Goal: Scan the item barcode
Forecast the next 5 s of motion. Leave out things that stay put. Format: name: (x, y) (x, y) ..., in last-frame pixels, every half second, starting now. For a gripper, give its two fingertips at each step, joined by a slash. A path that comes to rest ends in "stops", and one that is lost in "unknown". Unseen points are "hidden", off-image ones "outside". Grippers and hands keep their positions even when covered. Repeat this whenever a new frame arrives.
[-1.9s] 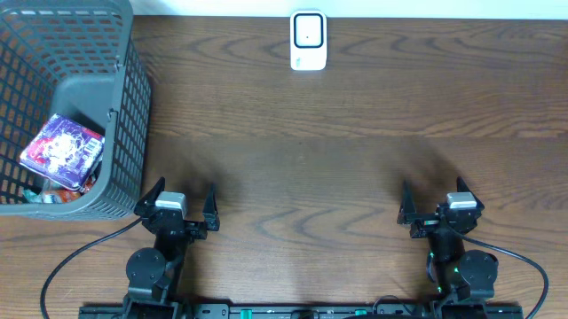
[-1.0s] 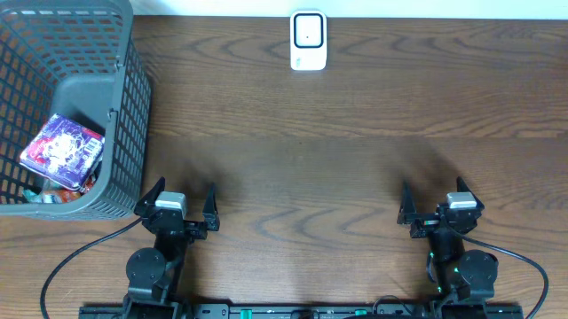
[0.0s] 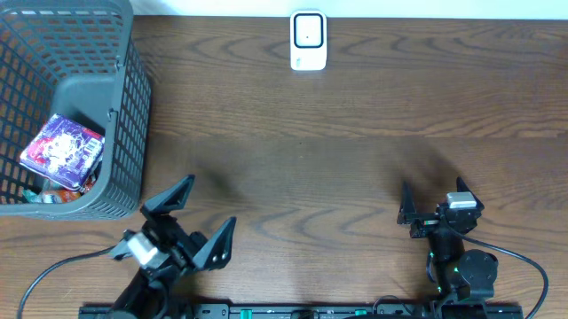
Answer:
purple and red soft pack: (62, 152) (62, 152) (62, 152) (62, 152) (62, 152) (62, 152) (48, 112) (33, 72) (101, 66) (293, 111) (341, 152)
robot's left gripper: (190, 177)/(233, 217) (74, 69)/(154, 77) outside/(39, 33) (6, 100)/(54, 76) (37, 135)/(77, 113) (53, 140)/(90, 119) (77, 145)/(79, 144) (22, 95)/(24, 93) (132, 9)/(135, 8) (301, 95)/(304, 95) (316, 124)/(354, 139)

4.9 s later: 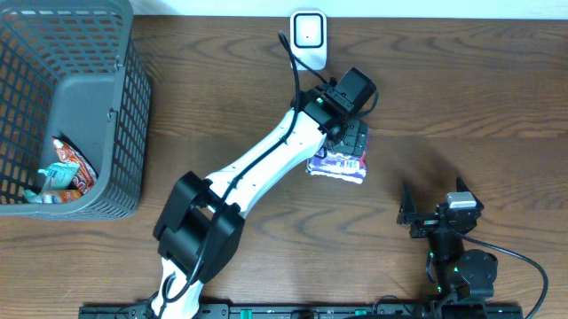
red snack bar: (75, 166) hidden (75, 166) (75, 166) (75, 166) (78, 161) (66, 93) (169, 66) (217, 99) (265, 131) (284, 144)
robot's left gripper: (319, 130)/(356, 143) (187, 31)/(240, 28) outside/(40, 75) (37, 156)/(75, 131) (60, 156)/(93, 137) (78, 146)/(80, 144) (36, 44)/(39, 42) (170, 45)/(173, 44) (267, 111)/(269, 111) (286, 126)/(306, 124) (148, 29)/(178, 19)

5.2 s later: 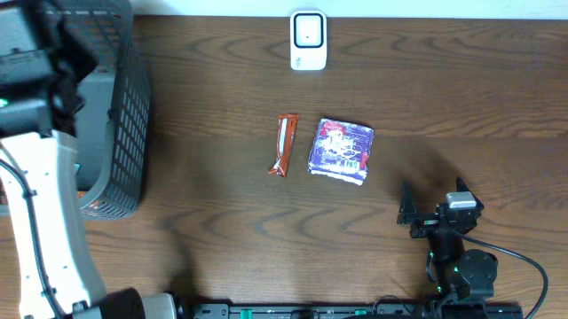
red snack bar: (284, 144) (284, 144) (284, 144) (284, 144) (284, 144) (284, 144) (284, 144) (284, 144) (290, 147) (303, 151) (303, 151)
small orange packet: (71, 197) (71, 197) hidden hidden hidden (35, 64) (194, 86) (256, 108) hidden (280, 148) (280, 148)
robot's left gripper: (40, 67)/(72, 46) (60, 170)/(83, 150) (79, 197)/(96, 175) (87, 204)/(91, 199) (72, 186)/(75, 182) (30, 86)/(34, 81) (209, 87)/(215, 88) (251, 134)/(256, 136) (268, 145)/(275, 147) (243, 95)/(278, 101) (15, 62)/(65, 41)

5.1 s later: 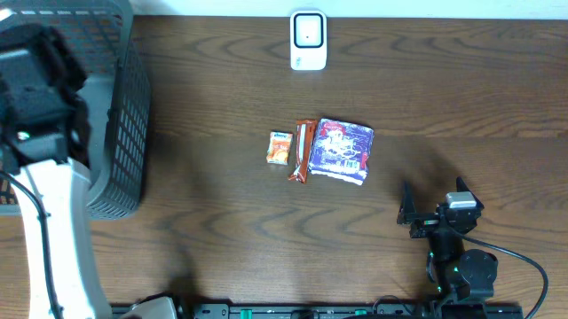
teal packet: hidden (51, 182) hidden hidden hidden hidden (135, 56) (244, 111) (251, 124) (258, 137) (261, 144)
robot's left gripper: outside/(48, 56) (9, 143)/(53, 130) (53, 172)/(88, 163) (45, 180)/(73, 170) (60, 181)/(62, 180) (31, 66)/(34, 64) (165, 49)/(168, 48) (256, 114)/(258, 114) (249, 124)/(272, 123) (185, 112)/(234, 106) (184, 119)/(233, 113)
robot's right gripper: (405, 183)/(454, 179) (405, 183)/(454, 179) (405, 183)/(454, 179) (405, 183)/(454, 179) (405, 183)/(454, 179) (405, 183)/(454, 179) (405, 183)/(454, 179) (405, 183)/(454, 179) (405, 183)/(454, 179) (405, 183)/(454, 179) (390, 188)/(436, 175)

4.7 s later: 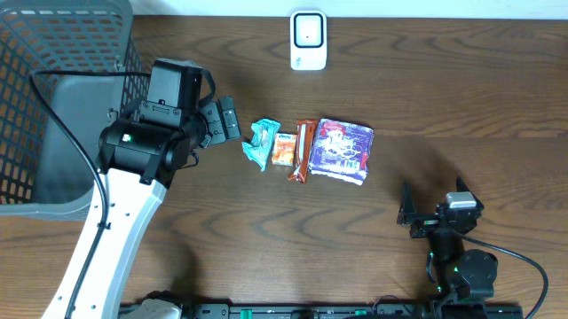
purple and red soft pack: (341, 152) (341, 152) (341, 152) (341, 152) (341, 152) (341, 152) (343, 151) (366, 144) (405, 134) (370, 139) (342, 142)
robot's right gripper: (405, 183)/(454, 179) (366, 208)/(403, 178) (408, 204)/(465, 164) (387, 122)/(432, 96) (361, 109)/(393, 100) (363, 129)/(392, 136) (355, 142)/(366, 146) (382, 132)/(382, 132) (432, 118)/(432, 118) (330, 119)/(346, 119) (347, 90)/(389, 91)

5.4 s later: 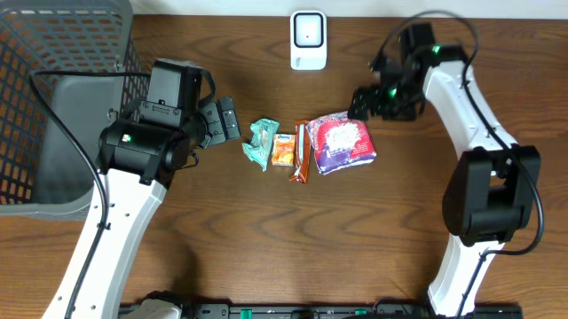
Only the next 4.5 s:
purple and red soft pack: (342, 142) (341, 140) (333, 70) (321, 26) (397, 40) (506, 64) (509, 80) hidden (510, 79) (510, 79)
red snack bar: (303, 151) (303, 151) (303, 151) (303, 151) (303, 151) (303, 151) (303, 151) (303, 151) (301, 151) (315, 150)
robot's right gripper: (348, 119)/(380, 120) (348, 144)/(348, 144) (346, 58)/(347, 58) (312, 28)/(313, 28) (414, 51)/(415, 52) (523, 71)/(524, 74) (514, 40)/(532, 73) (393, 81)/(405, 91) (296, 156)/(305, 156) (324, 169)/(332, 168)

